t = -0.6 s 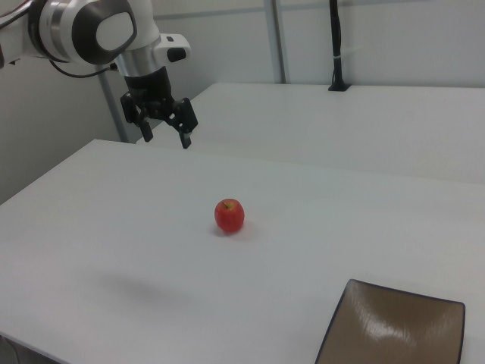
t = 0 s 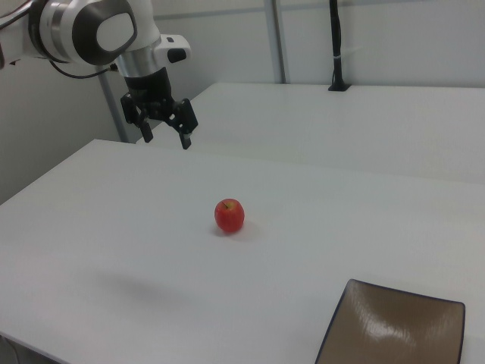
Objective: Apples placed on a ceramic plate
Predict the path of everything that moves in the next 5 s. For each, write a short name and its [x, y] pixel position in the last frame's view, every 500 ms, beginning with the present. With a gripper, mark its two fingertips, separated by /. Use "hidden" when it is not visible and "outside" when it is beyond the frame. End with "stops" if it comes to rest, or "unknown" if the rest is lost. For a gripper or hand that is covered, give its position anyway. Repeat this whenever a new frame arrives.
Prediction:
red apple: [229, 215] [229, 215] [229, 215] [229, 215] [229, 215] [229, 215] [229, 215] [230, 215] [230, 214] [221, 189] [213, 167]
gripper: [187, 147]/[152, 141] [185, 151]/[150, 145] [209, 138]/[176, 133] [220, 161]/[189, 157] [231, 183]/[201, 181] [240, 200]/[211, 199] [244, 207]/[214, 208] [245, 213]/[218, 215] [243, 214]/[221, 216] [242, 199]/[219, 201] [225, 162]/[201, 163]

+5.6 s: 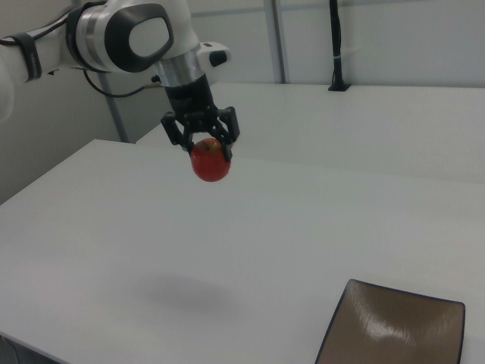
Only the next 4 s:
red apple: [210, 159] [287, 210] [345, 259] [377, 303] [384, 315] [390, 327] stops
gripper: [230, 160]/[200, 161] [302, 197]/[265, 201] [372, 265]/[332, 267] [400, 305]/[360, 307] [414, 327]/[374, 328] [420, 314]/[367, 314] [342, 214]/[292, 209] [223, 153]/[186, 144] [168, 141]/[136, 132]

